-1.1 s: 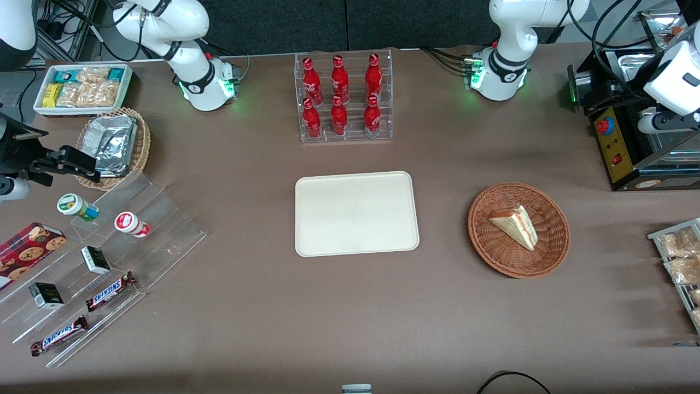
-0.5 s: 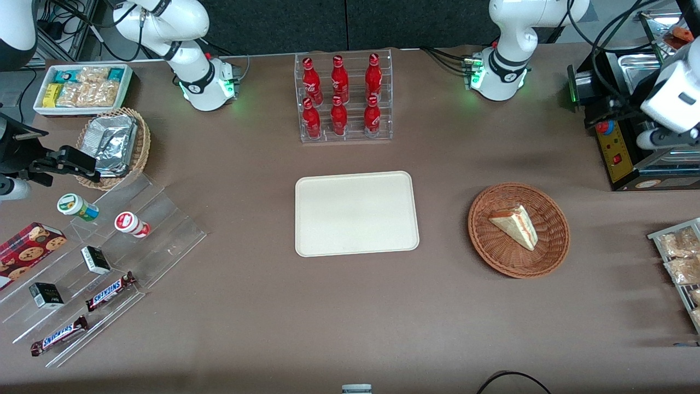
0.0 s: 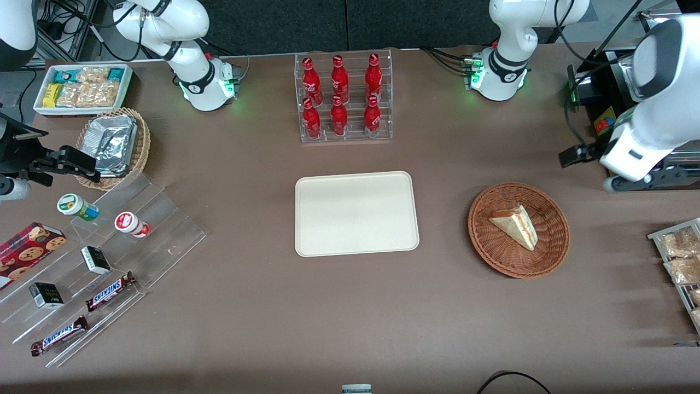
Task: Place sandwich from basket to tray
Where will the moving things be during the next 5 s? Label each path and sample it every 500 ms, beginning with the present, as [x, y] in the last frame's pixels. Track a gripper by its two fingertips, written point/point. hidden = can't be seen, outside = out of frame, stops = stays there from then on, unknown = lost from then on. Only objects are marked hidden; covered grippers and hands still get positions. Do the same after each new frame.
triangular sandwich: [516, 225] [516, 225] [516, 225] [516, 225] [516, 225] [516, 227] [516, 229] [511, 227] [459, 216] [385, 209] [369, 207]
gripper: [564, 164]/[603, 157] [541, 198]/[571, 183] [530, 219]/[554, 201] [517, 233]/[538, 214] [505, 229]/[526, 211] [504, 226]/[526, 208] [509, 227]/[519, 217] [512, 219]/[517, 214] [449, 197]/[454, 195] [375, 191]/[381, 190] [345, 191]/[350, 190]

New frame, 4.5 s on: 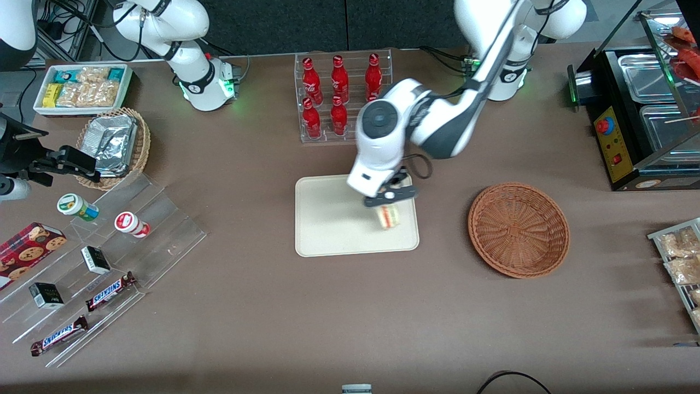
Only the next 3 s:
triangular sandwich: [386, 209] [370, 208] [354, 206] stops
gripper: [380, 191]/[385, 190] [345, 191]/[350, 190] [346, 191]/[350, 191] [347, 192]/[356, 192] [338, 190]/[367, 187] [397, 182]/[433, 173] [493, 171]/[535, 165]

